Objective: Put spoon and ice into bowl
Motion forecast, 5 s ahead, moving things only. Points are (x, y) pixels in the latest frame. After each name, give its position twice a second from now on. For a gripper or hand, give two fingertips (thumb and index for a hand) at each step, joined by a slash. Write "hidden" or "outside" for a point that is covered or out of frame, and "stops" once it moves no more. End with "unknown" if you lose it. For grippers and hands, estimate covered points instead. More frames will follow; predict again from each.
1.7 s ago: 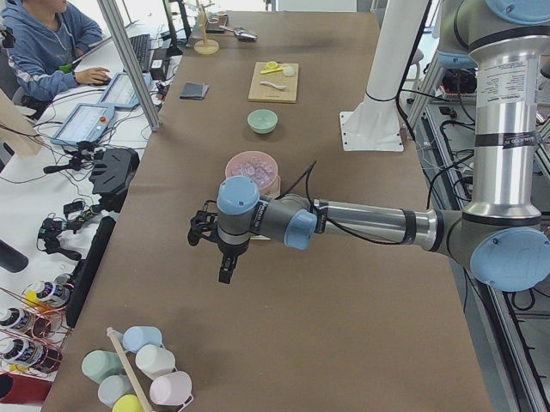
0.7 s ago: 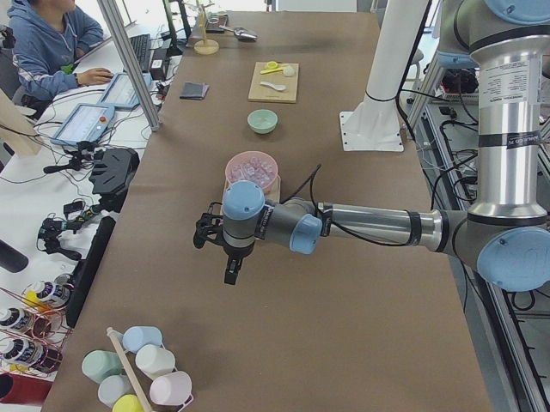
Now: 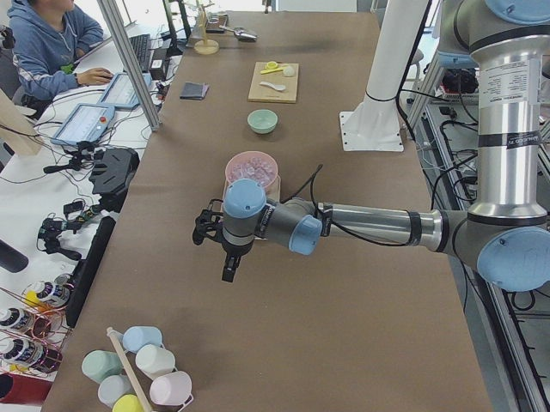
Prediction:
left gripper: (227, 282)/(229, 279) (228, 279)/(230, 277) (227, 265)/(229, 263) (226, 243)/(227, 241) (226, 222)/(227, 219) (225, 201)/(227, 198) (227, 189)/(229, 186) (230, 185)/(232, 182) (233, 181)/(235, 178) (241, 178)/(242, 176) (250, 176)/(252, 174)
right gripper: (266, 14)/(267, 12) (261, 23)/(262, 22) (256, 39)/(258, 38) (255, 57)/(257, 55) (260, 69)/(261, 67) (264, 81)/(265, 79) (265, 87)/(267, 84) (264, 86)/(265, 84) (262, 86)/(264, 83) (258, 91)/(260, 89) (252, 98)/(254, 97)
human hand on the right: outside outside outside (79, 48)/(84, 53) (103, 45)/(111, 47) (127, 41)/(137, 41) (137, 39)/(148, 39) stops

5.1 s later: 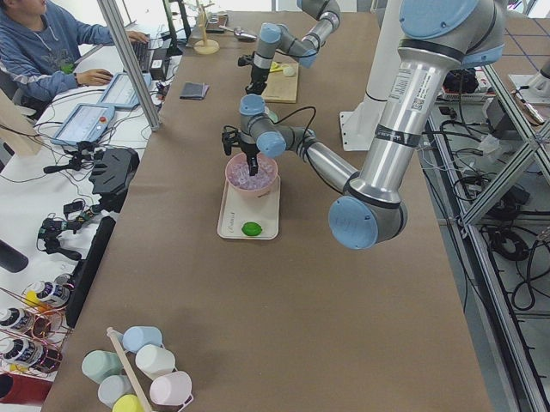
clear ice cube: (255, 171) (255, 171) (255, 171) (256, 171) (257, 171) (256, 171) (255, 170) (254, 170) (253, 167) (252, 146) (250, 118)
left gripper: (253, 176)/(254, 173) (255, 175)/(257, 172) (257, 173)/(259, 171) (259, 173)/(261, 170) (259, 173)/(261, 170) (258, 172)/(260, 170) (255, 172)/(257, 169) (253, 172)/(255, 169) (252, 168)/(254, 166) (251, 147)/(253, 144) (249, 118)/(252, 116)
right gripper: (250, 100)/(253, 99) (252, 104)/(254, 102) (253, 108)/(256, 106) (254, 110)/(257, 108) (252, 109)/(256, 107) (248, 106)/(254, 105) (244, 102)/(252, 101) (239, 98)/(250, 98) (242, 88)/(254, 85) (247, 66)/(258, 64) (253, 40)/(261, 39)
human hand on the right: (137, 39)/(148, 39) (134, 38)/(143, 37) (131, 37)/(138, 35) (126, 41)/(132, 41) (117, 52)/(124, 57) (112, 56)/(119, 62) (108, 57)/(114, 63) (105, 59)/(110, 63) stops

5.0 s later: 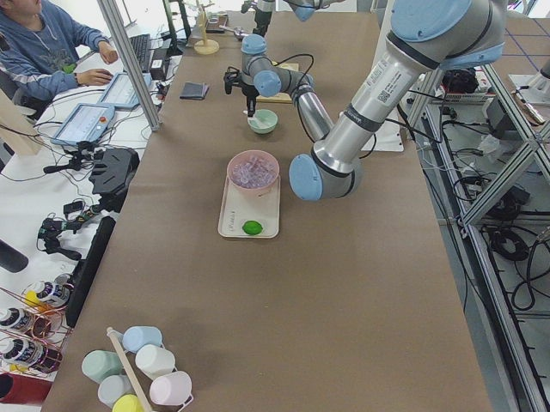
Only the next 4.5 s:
clear ice cube: (250, 118) (258, 124) stops
left gripper: (249, 118)/(252, 116) (253, 112)/(256, 109) (244, 144)/(245, 141) (232, 184)/(232, 178) (221, 223)/(218, 216) (239, 257)/(236, 251) (245, 273)/(242, 267) stops
right gripper: (253, 40)/(261, 39) (258, 29)/(265, 32) (258, 25)/(263, 27) (257, 21)/(261, 21) (256, 18)/(258, 16) outside outside (262, 11)/(264, 11) stops
human hand on the left: (105, 73)/(113, 77) (105, 73)/(113, 77) (92, 73)/(99, 77) (76, 72)/(82, 77) (61, 72)/(65, 76) (60, 70)/(65, 74) (62, 70)/(68, 74) stops

